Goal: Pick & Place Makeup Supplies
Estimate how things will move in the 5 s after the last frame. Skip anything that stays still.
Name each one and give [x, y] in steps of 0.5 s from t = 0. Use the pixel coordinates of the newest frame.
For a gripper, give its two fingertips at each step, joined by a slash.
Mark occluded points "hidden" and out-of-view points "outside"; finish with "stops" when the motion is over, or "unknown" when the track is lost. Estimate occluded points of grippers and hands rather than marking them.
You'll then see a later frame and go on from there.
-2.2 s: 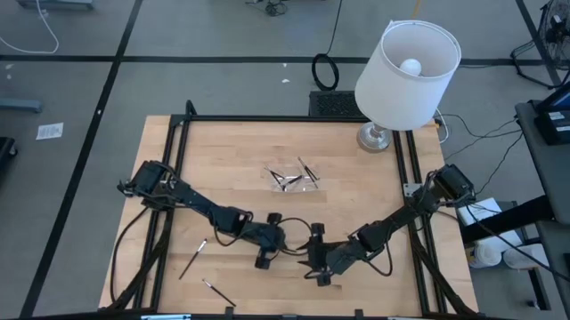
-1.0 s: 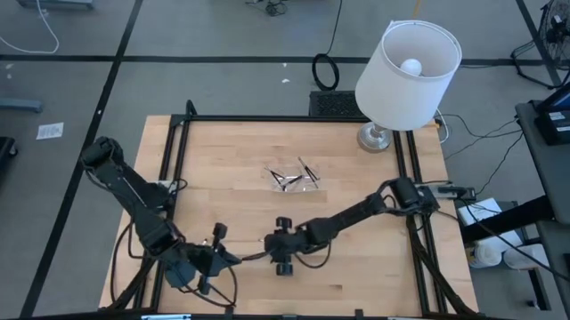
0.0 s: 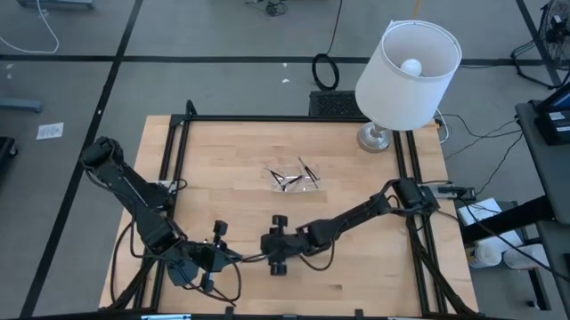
small dark makeup brush: [279, 246] [280, 249] [281, 250] [281, 250] [281, 252] [283, 252] [284, 252] [289, 254] [296, 256] [303, 255] [307, 254]
robot's right gripper: [261, 249]/[262, 239] [264, 265]/[264, 255] [272, 260]/[272, 251] [279, 251]/[279, 247] [280, 250]/[280, 250] [272, 253]/[272, 253] [274, 252]/[274, 252] [294, 254]/[294, 254] [304, 256]/[304, 256] [299, 255]/[299, 255] [298, 256]/[298, 253]

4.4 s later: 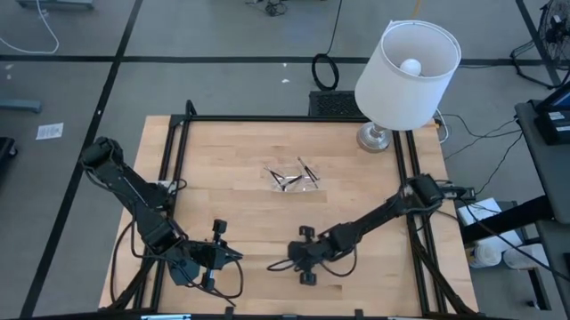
small dark makeup brush: [303, 255] [306, 254] [307, 254] [306, 255] [305, 255] [303, 254] [298, 253] [296, 253] [294, 254] [291, 254] [287, 254]
robot's right gripper: [300, 255]/[300, 255] [299, 256]/[299, 253] [296, 259]/[297, 252] [290, 268]/[289, 260] [290, 264]/[289, 256] [295, 260]/[294, 252] [299, 255]/[299, 254] [293, 255]/[293, 255] [278, 261]/[278, 261] [266, 252]/[266, 252] [272, 253]/[271, 251]

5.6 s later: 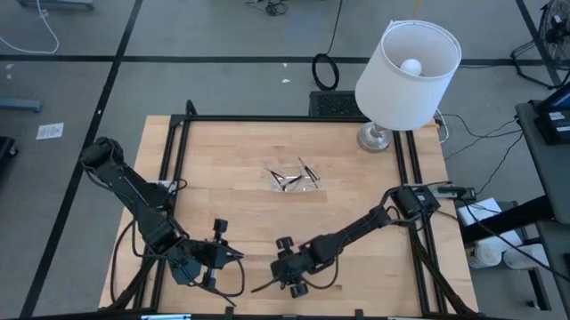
small dark makeup brush: [289, 263] [288, 262] [287, 260] [288, 255] [286, 254] [285, 254] [285, 254] [283, 252] [281, 234] [282, 196] [289, 176]
robot's right gripper: [279, 277]/[277, 267] [276, 270]/[274, 263] [275, 262]/[274, 253] [283, 256]/[283, 248] [288, 255]/[288, 250] [294, 255]/[294, 255] [281, 257]/[281, 257] [274, 260]/[274, 259] [270, 228]/[270, 228] [273, 190]/[273, 190] [283, 162]/[283, 162]

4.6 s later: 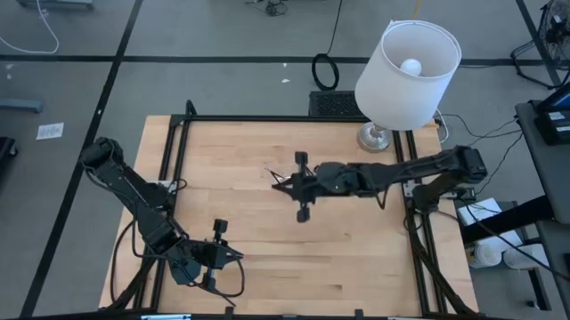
small dark makeup brush: [281, 189] [292, 173] [300, 174] [301, 175] [299, 177] [295, 180] stops
robot's left gripper: [244, 254]/[244, 256] [244, 254]/[243, 256] [245, 252]/[245, 255] [247, 249]/[246, 252] [247, 248]/[247, 251] [247, 248]/[246, 250] [238, 258]/[237, 261] [205, 257]/[205, 259] [196, 246]/[200, 254] [189, 241]/[199, 254] [195, 246]/[201, 253]
robot's right gripper: [272, 185]/[272, 185] [287, 160]/[287, 160] [297, 167]/[297, 167] [300, 167]/[300, 167] [298, 167]/[300, 163] [291, 184]/[292, 174] [312, 242]/[312, 241] [319, 252]/[319, 252] stops

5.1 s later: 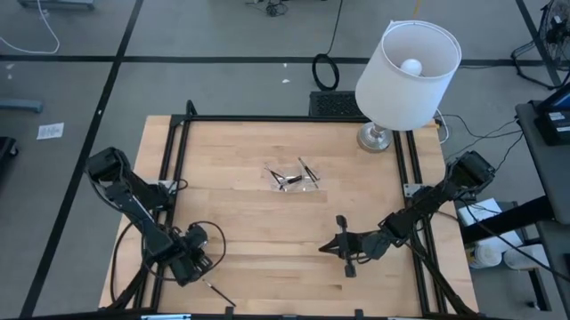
long black makeup brush with silver ferrule: hidden hidden [249, 244] [266, 251] [268, 251] [269, 251] [268, 251] [268, 251] [269, 252] [270, 251] [273, 248]
robot's left gripper: [197, 247]/[201, 252] [208, 246]/[209, 247] [242, 239]/[242, 240] [265, 244]/[265, 244] [274, 248]/[274, 248] [276, 247]/[276, 247] [269, 249]/[269, 250] [279, 245]/[278, 255] [287, 240]/[287, 250] [288, 241]/[287, 250] [285, 250]/[285, 250]

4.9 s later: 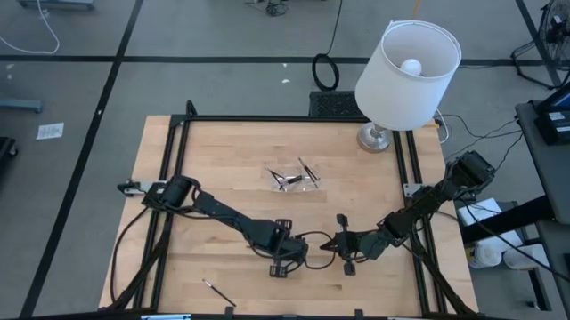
long black makeup brush with silver ferrule: [273, 248] hidden hidden hidden [269, 187] [256, 168] [264, 174] [271, 175] [277, 175] [283, 176] [284, 177]
robot's left gripper: [286, 249]/[285, 251] [285, 249]/[285, 249] [293, 238]/[293, 238] [299, 214]/[299, 214] [274, 176]/[274, 176] [255, 163]/[255, 163] [255, 171]/[255, 171] [263, 168]/[263, 168] [265, 171]/[265, 171] [266, 173]/[266, 173] [265, 171]/[269, 176]

